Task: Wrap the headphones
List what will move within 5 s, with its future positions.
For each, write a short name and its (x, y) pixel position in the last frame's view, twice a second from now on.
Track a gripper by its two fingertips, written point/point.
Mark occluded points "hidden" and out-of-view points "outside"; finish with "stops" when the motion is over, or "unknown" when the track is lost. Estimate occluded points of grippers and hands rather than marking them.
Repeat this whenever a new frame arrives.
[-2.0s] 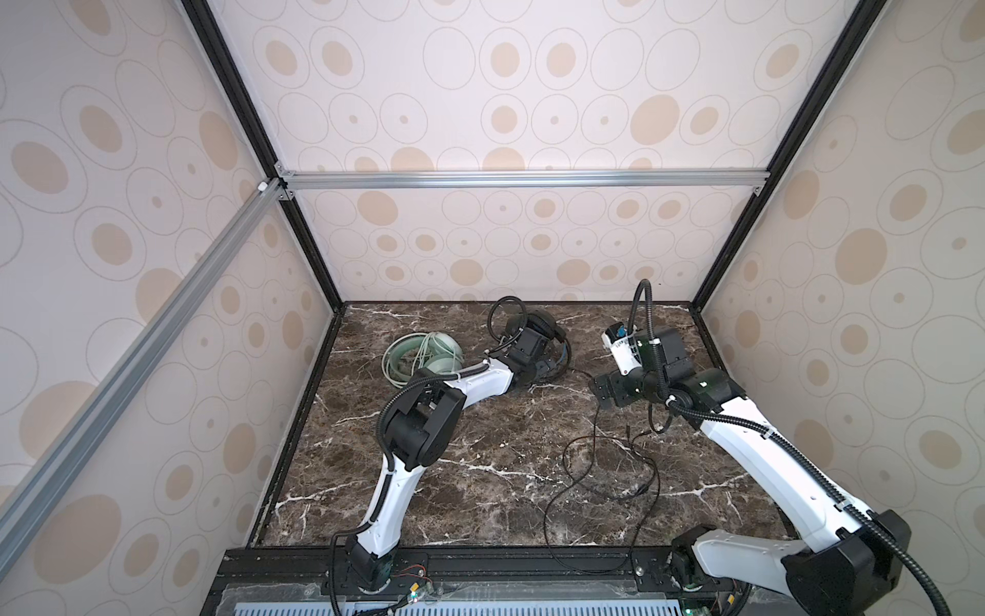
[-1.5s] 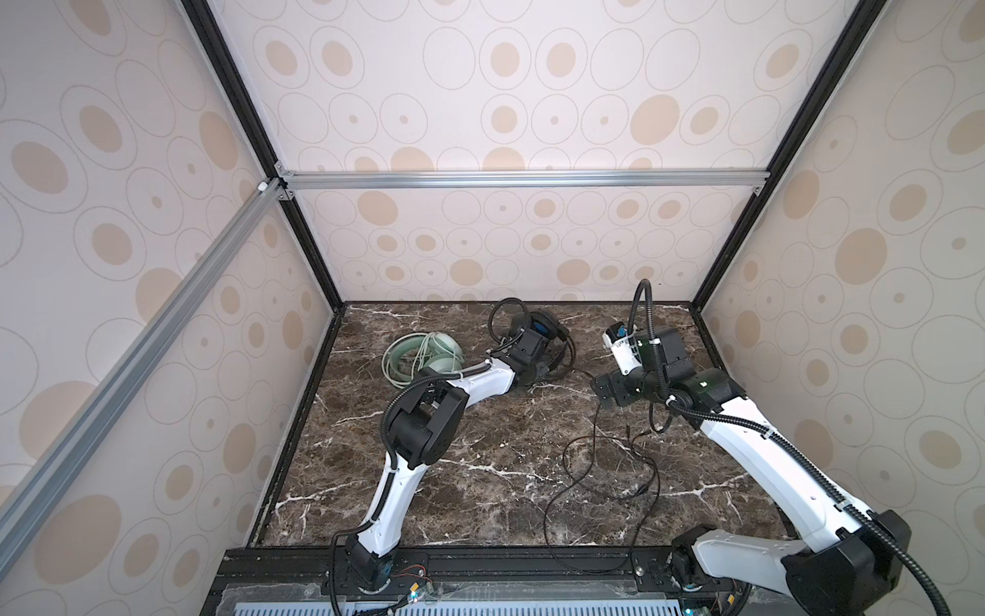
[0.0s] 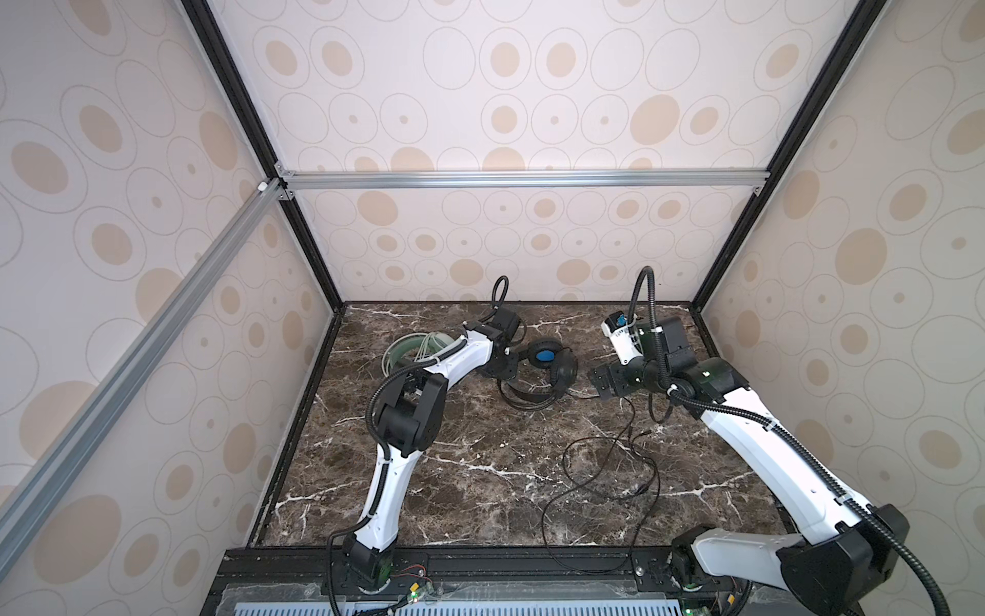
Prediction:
left gripper: (502, 380)/(514, 377) (517, 386)/(531, 381) (528, 390)/(543, 384) (518, 393)/(533, 388) (508, 390)/(521, 387) (499, 382)/(512, 381) (503, 385)/(517, 382) (507, 387)/(522, 384) (517, 396)/(532, 392) (535, 413)/(548, 407) (547, 417)/(558, 407)

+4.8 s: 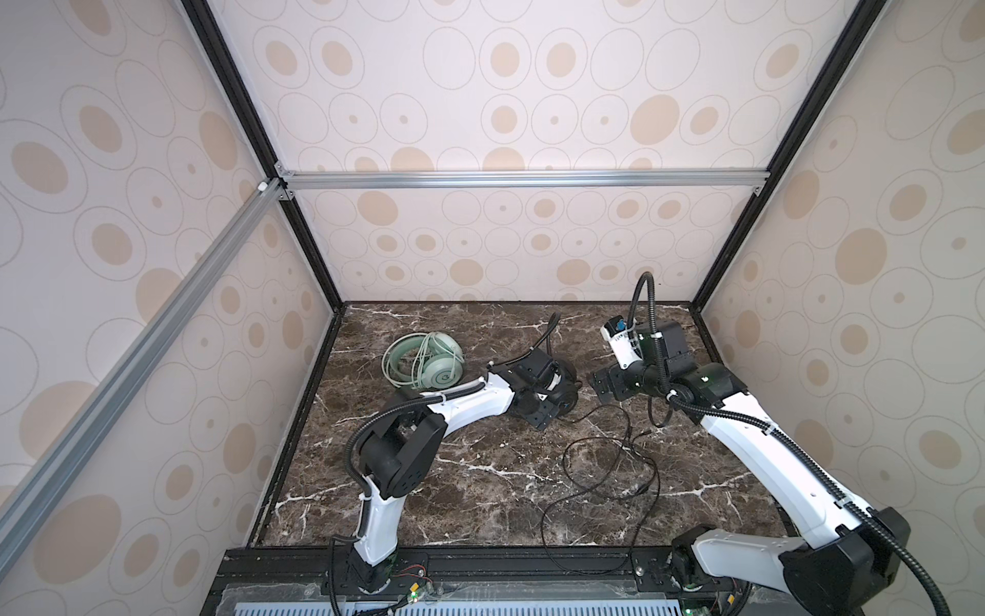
black and blue wired headphones: (539, 387) (539, 387) (559, 358) (582, 314) (599, 323) (608, 320) (617, 337) (626, 354) (636, 371) (615, 387) (592, 392)
left gripper: (543, 420)/(556, 411) (552, 412)/(561, 401) (571, 357)/(576, 343) (593, 313)/(593, 297) (606, 323)/(608, 308) (613, 320)/(614, 305) (588, 318)/(593, 300) (563, 315)/(572, 295) (539, 313)/(551, 290) (528, 367)/(535, 340) (518, 393)/(522, 366)
right gripper: (586, 374)/(597, 399) (588, 377)/(599, 402) (599, 374)/(613, 403) (585, 397)/(600, 428) (574, 385)/(594, 420) (571, 382)/(591, 414) (582, 374)/(597, 403) (594, 365)/(602, 392) (605, 357)/(608, 380) (567, 365)/(576, 381) (545, 366)/(559, 379)

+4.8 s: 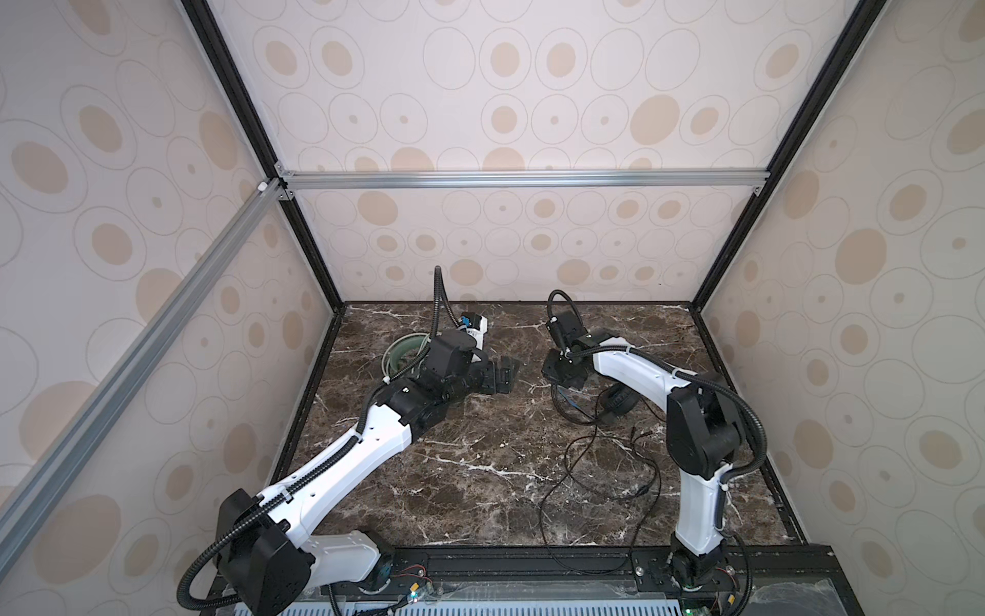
black and blue wired headphones: (596, 396) (587, 387) (582, 382) (582, 382) (582, 382) (569, 386) (555, 395) (554, 397) (555, 397) (557, 397) (559, 338)
left gripper: (514, 390)/(519, 362) (523, 398)/(526, 371) (543, 401)/(547, 378) (570, 399)/(581, 383) (563, 399)/(575, 388) (535, 393)/(547, 387) (517, 395)/(529, 390) (520, 398)/(533, 393) (523, 399)/(536, 395) (523, 394)/(531, 391) (525, 335)/(531, 331)
right gripper: (543, 373)/(559, 385) (547, 356)/(561, 369) (568, 342)/(576, 361) (608, 341)/(609, 369) (613, 346)/(614, 376) (613, 348)/(614, 377) (614, 351)/(615, 380) (613, 351)/(615, 380) (611, 351)/(614, 380) (611, 359)/(614, 388) (604, 368)/(610, 392)

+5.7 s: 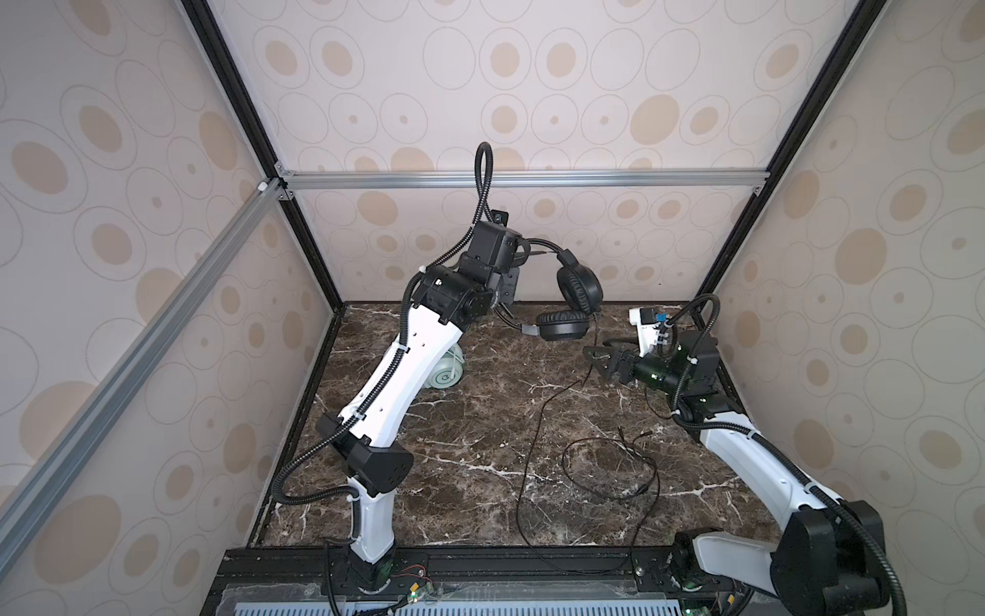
black and blue wired headphones: (551, 291) (554, 286) (550, 278) (539, 280) (528, 291) (523, 303) (521, 335) (521, 354) (531, 372) (538, 384) (546, 388)
left gripper: (505, 293)/(511, 286) (502, 288)/(508, 282) (494, 282)/(500, 276) (482, 286)/(488, 280) (474, 296)/(480, 290) (474, 307)/(480, 301) (476, 328)/(482, 322) (480, 341)/(486, 335) (491, 350)/(498, 344) (497, 359)/(503, 353) (499, 363)/(505, 357)
right gripper: (583, 350)/(599, 374) (569, 346)/(588, 372) (565, 342)/(585, 369) (573, 344)/(592, 369) (595, 348)/(609, 374) (603, 369)/(610, 379) (587, 371)/(593, 378) (575, 365)/(581, 371) (560, 349)/(566, 355) (560, 337)/(568, 345) (580, 309)/(594, 332)

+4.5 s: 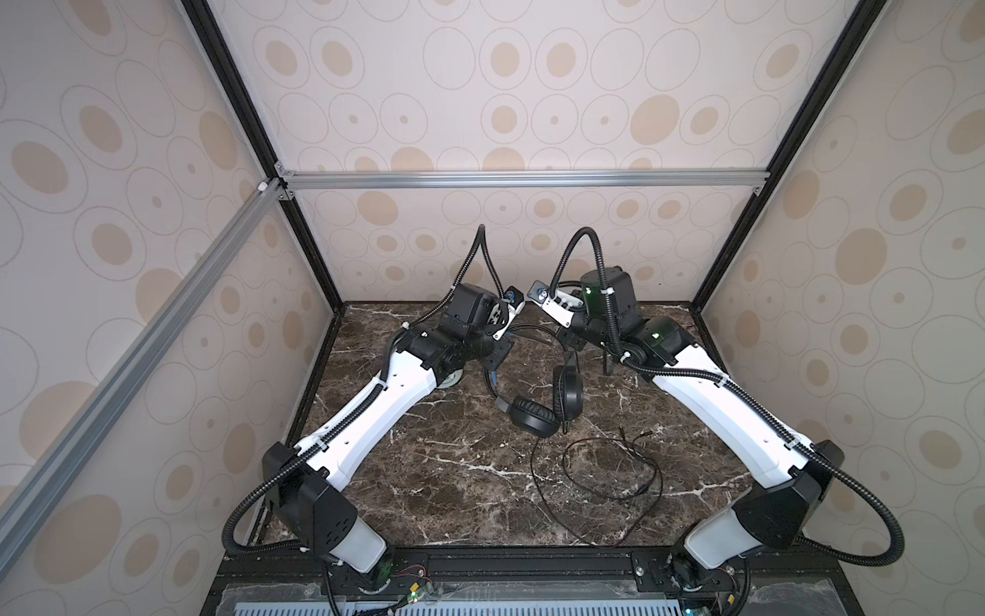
black and blue wired headphones: (537, 383) (546, 391) (536, 346) (534, 314) (534, 301) (533, 290) (532, 281) (532, 274) (531, 270) (516, 261) (498, 266)
left gripper: (497, 359)/(503, 353) (500, 365)/(506, 359) (487, 330)/(493, 324) (485, 303)/(491, 297) (483, 294)/(489, 287) (479, 288)/(484, 280) (476, 284)/(480, 276) (474, 280)/(477, 272) (473, 274)/(476, 267) (460, 271)/(464, 264) (447, 280)/(452, 273)
right gripper: (559, 339)/(566, 346) (580, 306)/(594, 330) (576, 341)/(596, 369) (575, 370)/(594, 397) (567, 375)/(584, 399) (556, 377)/(573, 398) (547, 373)/(564, 394) (542, 365)/(561, 387) (543, 358)/(562, 381) (566, 361)/(583, 382) (602, 370)/(611, 380)

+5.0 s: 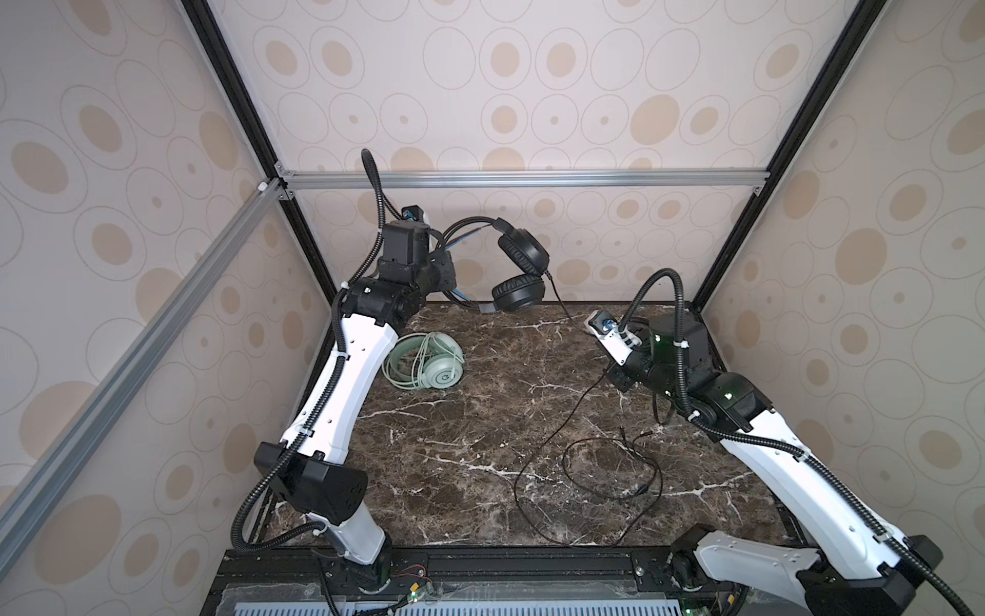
black and blue wired headphones: (497, 266) (519, 323) (529, 363) (539, 375) (548, 376) (554, 363) (557, 343) (558, 332) (559, 326) (560, 319) (560, 306)
left gripper: (446, 280)/(451, 274) (469, 317)/(476, 311) (482, 342)/(486, 336) (489, 348)/(493, 341) (496, 344)/(501, 338) (501, 333)/(505, 325) (499, 317)/(503, 310) (502, 308)/(507, 301) (503, 303)/(508, 295) (503, 298)/(508, 290) (503, 290)/(508, 282)
right gripper: (605, 371)/(613, 380) (576, 340)/(583, 348) (552, 330)/(560, 337) (559, 327)/(567, 336) (577, 315)/(589, 330) (589, 322)/(605, 345) (597, 360)/(608, 382) (584, 376)/(597, 395) (571, 380)/(584, 398) (561, 381)/(574, 399) (552, 383)/(568, 402)

